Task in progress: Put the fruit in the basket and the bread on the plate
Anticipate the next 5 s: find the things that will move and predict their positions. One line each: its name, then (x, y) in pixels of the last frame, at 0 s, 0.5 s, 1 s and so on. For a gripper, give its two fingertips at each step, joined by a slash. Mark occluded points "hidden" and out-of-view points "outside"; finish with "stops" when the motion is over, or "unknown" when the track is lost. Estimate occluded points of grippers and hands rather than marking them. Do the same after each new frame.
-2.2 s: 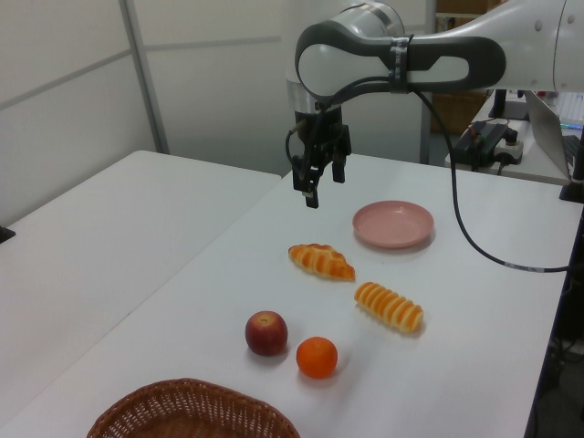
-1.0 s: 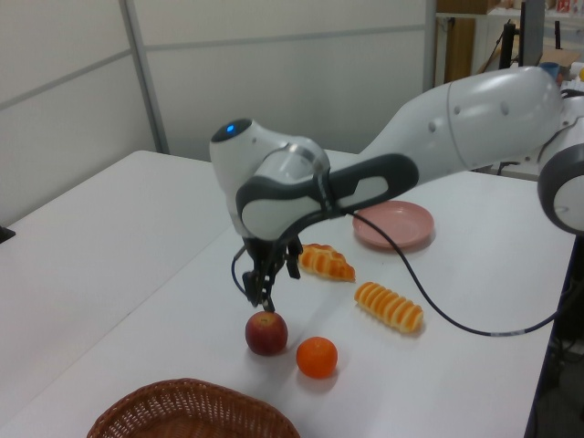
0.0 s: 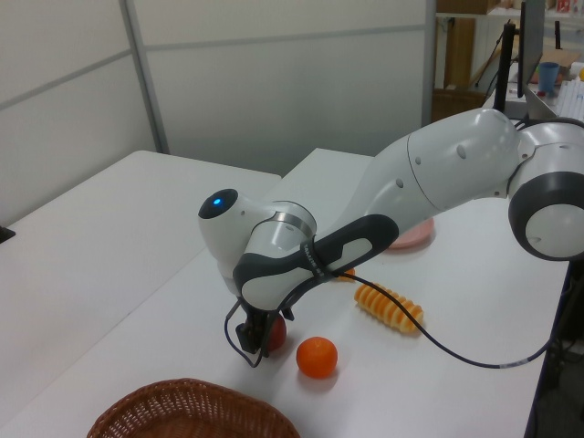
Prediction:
red apple: (266, 333) (256, 330) (233, 339) (214, 366) hidden hidden hidden hidden hidden hidden hidden
croissant: (322, 262) (322, 262) (322, 262) (322, 262) (322, 262) (322, 262) (322, 262) (322, 262) (324, 259) (331, 240) (362, 211)
gripper: (288, 321)/(265, 355) (278, 321)/(258, 352) (248, 325)/(226, 357) (234, 370)/(212, 414) (236, 413)/outside (285, 293)/(253, 327) (323, 251)/(295, 276) (344, 236)/(316, 257) (340, 261)/(316, 280) (341, 244)/(330, 249) (364, 196)/(354, 200)

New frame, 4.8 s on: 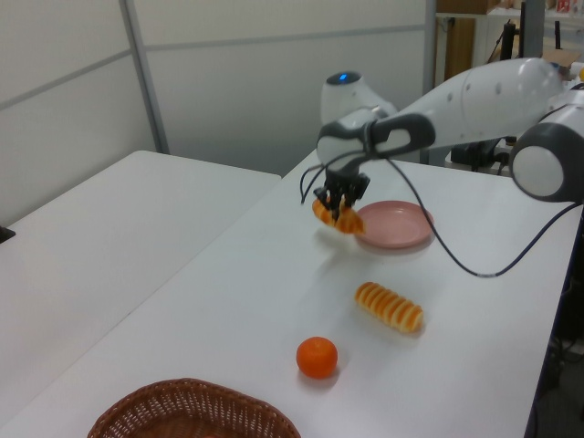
croissant: (339, 216) (392, 203) (396, 213) (397, 218) stops
orange: (317, 358) (317, 358) (317, 358) (317, 358) (317, 358) (317, 358) (317, 358) (317, 358) (322, 351) (315, 326) (282, 323)
gripper: (347, 213)/(337, 217) (401, 203)/(391, 207) (409, 215)/(391, 225) (429, 181)/(404, 196) (378, 210)/(355, 231) (342, 276)/(318, 303) (332, 311)/(306, 342) (329, 331)/(304, 365) (335, 334)/(311, 369) (328, 333)/(307, 360) (290, 285)/(263, 310)

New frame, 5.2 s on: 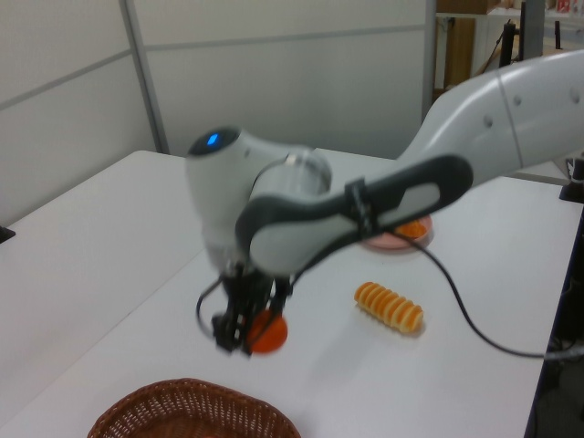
orange: (264, 331) (251, 418) (227, 428) (242, 436) stops
striped bread roll: (389, 307) (389, 307) (389, 307) (389, 307) (389, 307) (389, 307) (389, 307) (378, 284) (371, 237) (376, 218) (384, 222)
gripper: (276, 325)/(246, 354) (265, 407)/outside (257, 407)/outside (297, 295)/(261, 328) (368, 276)/(339, 304) (398, 270)/(369, 293) (407, 290)/(380, 315) (397, 298)/(379, 315) (371, 220)/(359, 225) (387, 236)/(376, 240) (398, 225)/(379, 233)

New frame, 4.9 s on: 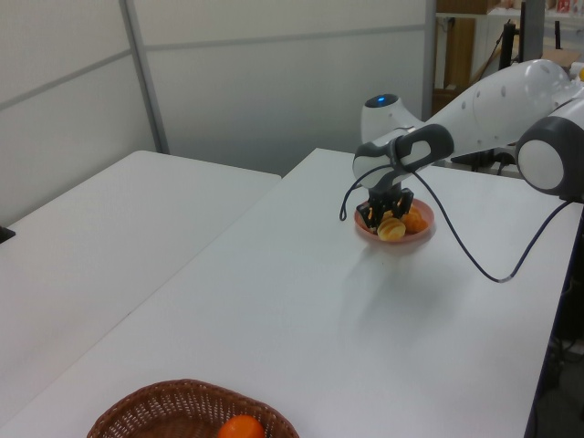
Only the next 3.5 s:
gripper: (395, 228)/(378, 235) (411, 212)/(381, 223) (386, 211)/(356, 226) (345, 229)/(318, 251) (358, 204)/(331, 225) (364, 197)/(337, 218) (368, 196)/(341, 217) (369, 196)/(342, 216)

